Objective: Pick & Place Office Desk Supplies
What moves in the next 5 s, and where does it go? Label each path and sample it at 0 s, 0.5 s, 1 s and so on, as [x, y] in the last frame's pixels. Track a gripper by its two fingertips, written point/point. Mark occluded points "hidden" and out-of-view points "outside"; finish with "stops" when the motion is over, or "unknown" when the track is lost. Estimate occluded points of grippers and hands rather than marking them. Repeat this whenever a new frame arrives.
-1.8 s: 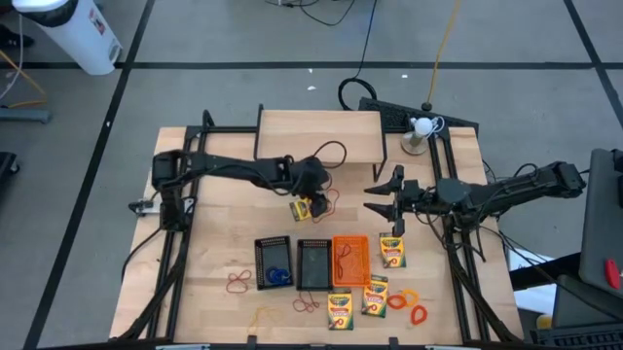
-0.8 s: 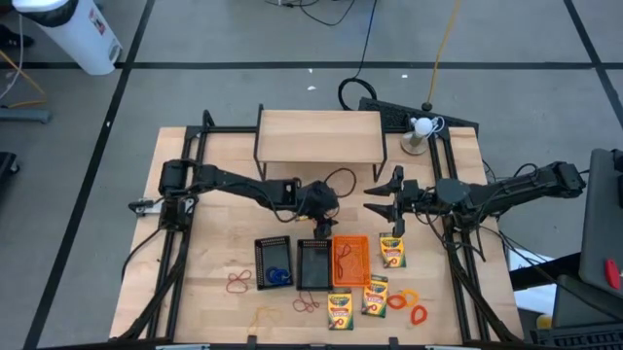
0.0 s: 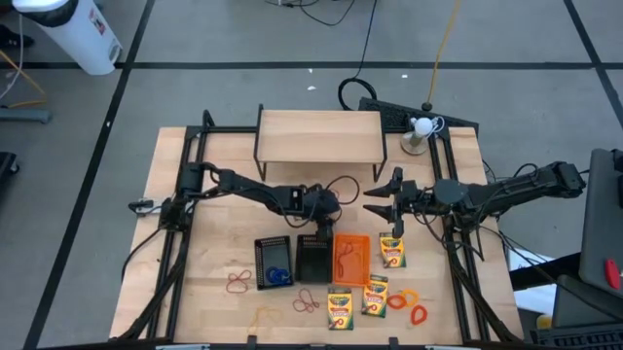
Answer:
red rubber band: hidden hidden [331, 213] [333, 212] [337, 211] [339, 209] [339, 211] [342, 219] [340, 218] [345, 212] [346, 212]
robot's left gripper: [330, 209]/[333, 220] [333, 211]/[333, 211] [339, 208]/[339, 208] [338, 203]/[338, 203] [339, 207]/[339, 207] stops
robot's right gripper: [364, 205]/[364, 194] [364, 205]/[364, 194] [364, 205]/[364, 194] [364, 206]/[364, 195] [356, 212]/[356, 201] [348, 214]/[348, 203] [348, 214]/[348, 203] [348, 213]/[348, 202] [348, 213]/[348, 202] [348, 212]/[348, 202] [348, 207]/[348, 206]

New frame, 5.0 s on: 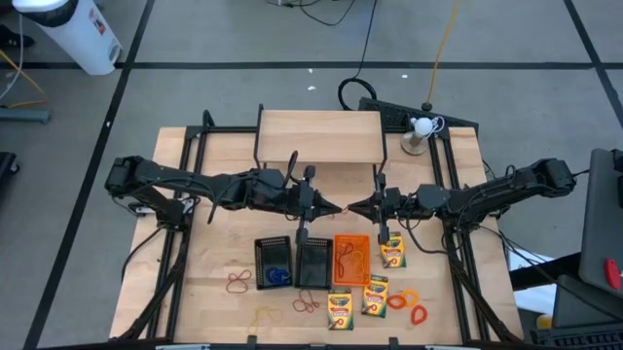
red rubber band: [346, 212] [348, 224] [350, 236] [352, 249] [352, 255] [349, 258] stops
robot's left gripper: [342, 210]/[342, 210] [342, 209]/[341, 210] [342, 205]/[341, 213] [337, 208]/[336, 218] stops
robot's right gripper: [348, 207]/[348, 206] [348, 207]/[348, 207] [348, 209]/[348, 209] [355, 239]/[355, 239] [357, 248]/[357, 248] [358, 250]/[357, 247] [360, 252]/[356, 245] [378, 245]/[375, 239] [388, 268]/[387, 263] [396, 287]/[396, 282] [398, 299]/[397, 294]

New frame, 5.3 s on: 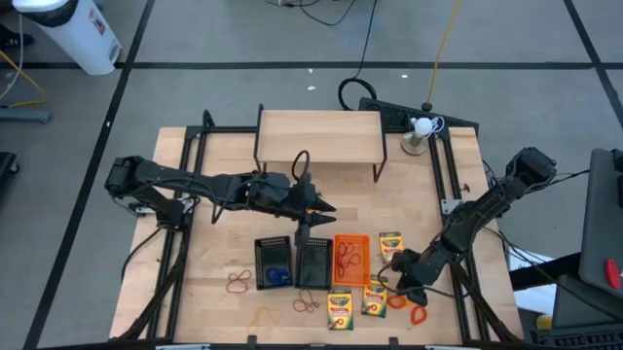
orange coil key ring: [397, 301] [397, 301] [397, 305] [396, 305] [396, 305] [393, 298] [389, 290] [384, 281] [376, 256] [365, 244] [362, 234]
robot's left gripper: [336, 210]/[336, 219] [335, 217]/[335, 226] [335, 218]/[335, 226] [335, 218]/[335, 226] [335, 218]/[335, 226] [335, 218]/[335, 226] [336, 217]/[336, 226] [338, 216]/[337, 226] [348, 237]/[348, 248] [354, 231]/[355, 241] [353, 231]/[354, 241]
robot's right gripper: [398, 294]/[398, 289] [401, 294]/[402, 289] [398, 306]/[397, 302] [396, 303]/[395, 298] [397, 305]/[397, 301] [399, 308]/[399, 306] [400, 305]/[400, 305] [387, 281]/[387, 281] [378, 250]/[378, 250] [364, 238]/[364, 238] [363, 226]/[363, 226]

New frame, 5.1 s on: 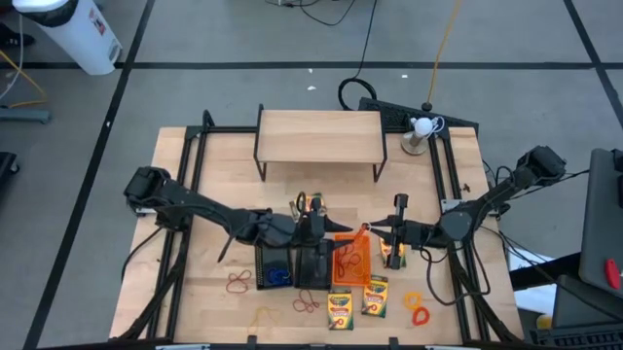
orange coil key ring: [361, 232] [361, 232] [360, 233] [360, 231] [360, 230] [359, 230] [359, 236] [362, 233] [341, 237] [315, 242] [289, 248]
robot's left gripper: [353, 230]/[354, 240] [353, 230]/[354, 240] [353, 230]/[354, 240] [353, 232]/[354, 242] [359, 231]/[360, 240] [360, 233]/[360, 234] [360, 234]/[360, 235] [360, 234]/[360, 234] [343, 226]/[343, 226] [313, 237]/[313, 237] [286, 249]/[286, 249]
robot's right gripper: [363, 226]/[363, 226] [363, 226]/[363, 226] [362, 227]/[362, 227] [362, 224]/[362, 224] [362, 225]/[362, 225] [361, 226]/[361, 225] [361, 237]/[361, 235] [361, 241]/[362, 227] [360, 236]/[363, 218] stops

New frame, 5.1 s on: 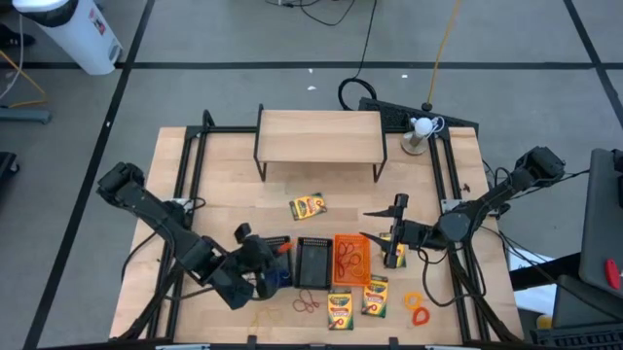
orange coil key ring: [283, 249] [271, 257] [274, 265] [280, 269] stops
robot's left gripper: [282, 252]/[283, 252] [266, 267]/[266, 267] [262, 262]/[265, 266] [285, 236]/[290, 245] [317, 209]/[322, 220] [323, 190]/[327, 201] [323, 176]/[327, 186] [327, 184]/[331, 195] stops
robot's right gripper: [360, 232]/[363, 215] [360, 232]/[363, 215] [360, 232]/[363, 215] [361, 232]/[364, 215] [369, 230]/[371, 214] [381, 257]/[380, 243] [391, 281]/[393, 274] [411, 299]/[411, 291] [410, 297]/[411, 290] [412, 299]/[413, 292] [416, 297]/[416, 297]

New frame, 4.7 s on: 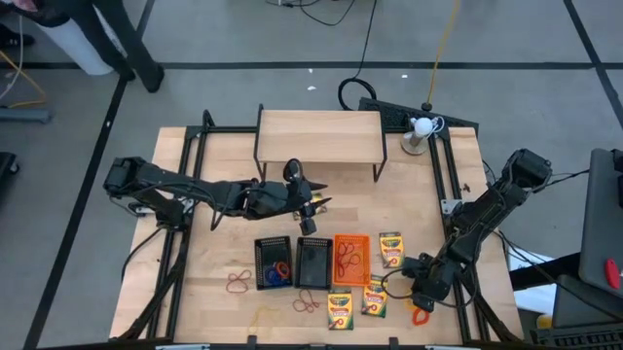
robot's right gripper: [413, 299]/[414, 292] [416, 297]/[416, 297] [411, 294]/[411, 294] [410, 305]/[409, 303] [412, 301]/[413, 292] [415, 302]/[415, 294] [414, 302]/[416, 294] [415, 300]/[416, 292] [416, 292]/[418, 284] stops

